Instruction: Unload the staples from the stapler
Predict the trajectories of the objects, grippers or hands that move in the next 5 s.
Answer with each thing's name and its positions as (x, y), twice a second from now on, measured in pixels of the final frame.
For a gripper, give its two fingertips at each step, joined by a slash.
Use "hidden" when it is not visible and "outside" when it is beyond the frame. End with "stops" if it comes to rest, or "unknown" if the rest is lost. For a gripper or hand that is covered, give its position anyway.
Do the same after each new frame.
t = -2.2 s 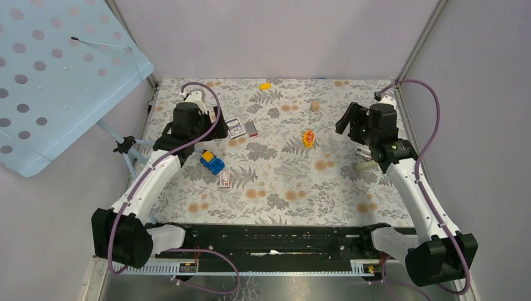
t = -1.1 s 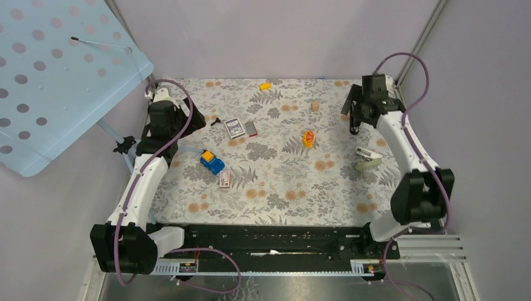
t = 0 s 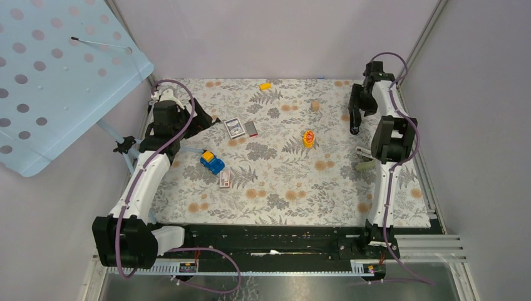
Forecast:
black stapler: (355, 117) (355, 117) (357, 118) (357, 109) (352, 96) (303, 113) (299, 129) (298, 141) (299, 144) stops
robot's left gripper: (190, 128)/(210, 118) (190, 128)/(210, 118) (186, 129)/(206, 118) (174, 131)/(194, 118) (174, 137)/(191, 122) (222, 126)/(243, 124) (252, 137)/(270, 148) (262, 140)/(276, 151) (268, 141)/(281, 152) (273, 144)/(281, 151) (279, 147)/(280, 148)
robot's right gripper: (350, 112)/(364, 115) (351, 116)/(359, 118) (352, 117)/(358, 118) (363, 98)/(369, 100) (352, 97)/(358, 99) (303, 114)/(308, 115) (297, 140)/(301, 140) (297, 144)/(301, 143) (297, 146)/(301, 146) stops

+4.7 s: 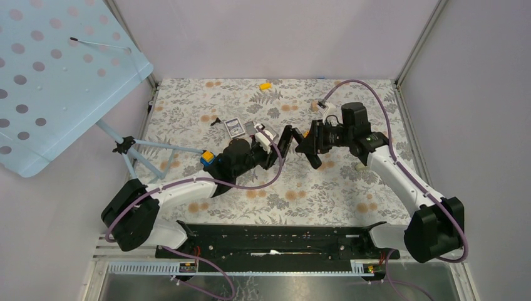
robot's left gripper: (276, 145)/(282, 150) (279, 146)/(279, 147) (270, 141)/(270, 142) (267, 141)/(267, 142) (267, 145)/(267, 146) (268, 148)/(269, 149) (273, 145)/(273, 145) (273, 142)/(273, 142) (277, 147)/(277, 147) (277, 154)/(278, 154) (281, 152)/(282, 152)
robot's right gripper: (296, 149)/(299, 148) (296, 152)/(299, 150) (293, 152)/(296, 149) (294, 156)/(297, 153) (296, 163)/(299, 160) (296, 164)/(299, 161) (298, 158)/(301, 155) (297, 154)/(301, 151) (295, 148)/(300, 146) (289, 148)/(293, 147) (285, 145)/(289, 144)

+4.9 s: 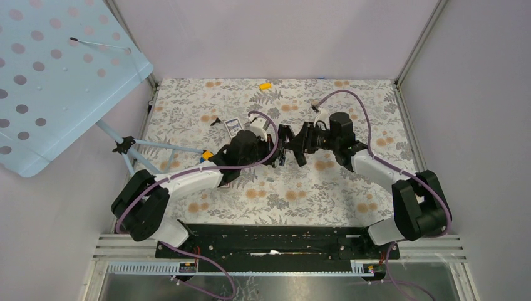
black stapler: (290, 145) (288, 149) (286, 153) (283, 152) (280, 150) (277, 151) (275, 151) (273, 151) (271, 150) (268, 149) (266, 149)
robot's left gripper: (281, 152)/(282, 152) (283, 160)/(283, 160) (277, 160)/(278, 160) (270, 160)/(271, 160) (270, 156)/(271, 156) (268, 158)/(268, 158) (268, 158)/(268, 158) (266, 157)/(266, 157) stops
robot's right gripper: (286, 145)/(289, 145) (286, 138)/(294, 137) (293, 139)/(303, 136) (285, 159)/(298, 151) (287, 159)/(302, 152) (292, 149)/(304, 145) (291, 155)/(299, 152) (283, 165)/(290, 162) (282, 160)/(289, 158) (275, 160)/(288, 153) (268, 173)/(282, 162)

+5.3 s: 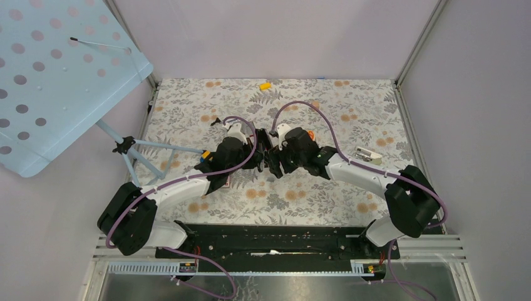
black stapler: (265, 149) (266, 146) (269, 143) (271, 144) (273, 144) (278, 139) stops
robot's left gripper: (262, 155)/(263, 155) (260, 153)/(261, 153) (262, 156)/(263, 156) (267, 167)/(267, 167) (269, 169)/(269, 169) (278, 161)/(278, 161) (279, 166)/(279, 166) (279, 167)/(279, 167) (278, 165)/(278, 165) stops
robot's right gripper: (271, 170)/(284, 160) (280, 157)/(297, 149) (286, 140)/(306, 134) (286, 123)/(306, 118) (285, 127)/(307, 121) (288, 125)/(310, 125) (283, 126)/(287, 126) (281, 129)/(282, 129) (279, 129)/(292, 128) (275, 143)/(285, 144) (276, 143)/(278, 143)

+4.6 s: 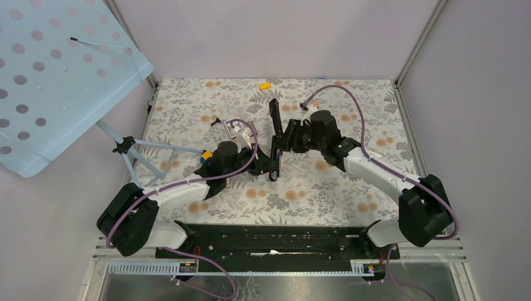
black stapler: (276, 140) (279, 139) (285, 134) (287, 123) (287, 117) (292, 116) stops
robot's left gripper: (279, 163)/(279, 163) (279, 162)/(279, 162) (266, 156)/(280, 155) (231, 151)/(252, 145) (224, 154)/(247, 150) (224, 155)/(246, 150) (221, 153)/(243, 146) (216, 135)/(239, 130) (219, 138)/(242, 135) stops
robot's right gripper: (275, 144)/(283, 144) (276, 143)/(278, 143) (288, 140)/(291, 140) (286, 124)/(290, 124) (286, 118)/(290, 118) (289, 115)/(296, 115) (292, 104)/(307, 103) (357, 107)/(377, 113) (354, 140)/(373, 152) (357, 154)/(371, 169) (357, 158)/(368, 170)

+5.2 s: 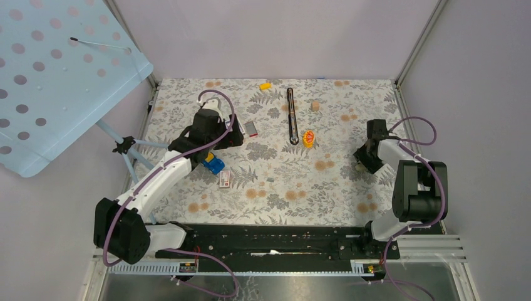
small white and beige stapler: (368, 159) (362, 158) (355, 155) (340, 147) (307, 144) (291, 144) (287, 145) (285, 147) (282, 152) (277, 154) (274, 152)
robot's left gripper: (219, 139)/(242, 136) (217, 138)/(239, 134) (214, 138)/(237, 133) (219, 138)/(240, 134) (240, 136)/(257, 135) (267, 149)/(282, 148) (276, 151)/(287, 148) (283, 147)/(287, 146) (278, 153)/(283, 153) (272, 154)/(277, 154) (269, 152)/(274, 153)
robot's right gripper: (360, 161)/(369, 170) (363, 163)/(367, 166) (358, 162)/(361, 164) (347, 152)/(350, 153) (312, 147)/(316, 147) (295, 147)/(298, 146) (290, 148)/(293, 147) (288, 150)/(291, 148) (286, 152)/(292, 149) (283, 154)/(294, 148) (281, 163)/(293, 154)

